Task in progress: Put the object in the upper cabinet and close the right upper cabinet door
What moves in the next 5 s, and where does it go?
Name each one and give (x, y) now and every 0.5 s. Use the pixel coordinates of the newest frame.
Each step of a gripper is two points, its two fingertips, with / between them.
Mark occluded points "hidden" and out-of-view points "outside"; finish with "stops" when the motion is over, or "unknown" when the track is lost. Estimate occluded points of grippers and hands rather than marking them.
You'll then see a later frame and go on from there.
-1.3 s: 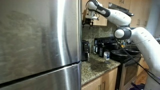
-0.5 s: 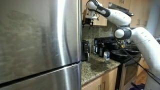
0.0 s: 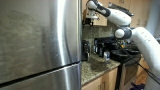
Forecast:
gripper: (90, 29)/(84, 28) (92, 27)/(86, 27) (94, 24)/(88, 23) (96, 21)/(91, 20) (94, 31)/(89, 30) (96, 31)/(91, 30) (90, 34)/(85, 35) (90, 35)/(84, 35) (87, 41)/(81, 42) (86, 42)/(81, 43) (89, 42)/(83, 44)

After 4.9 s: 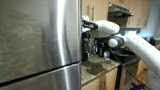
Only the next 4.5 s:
gripper: (89, 41)/(83, 44) (89, 42)/(83, 44) (93, 42)/(87, 46) (95, 43)/(89, 47) (91, 48)/(86, 51) (91, 48)/(86, 51) (88, 48)/(82, 50) (87, 48)/(82, 50) (89, 49)/(83, 51) (91, 49)/(85, 51)

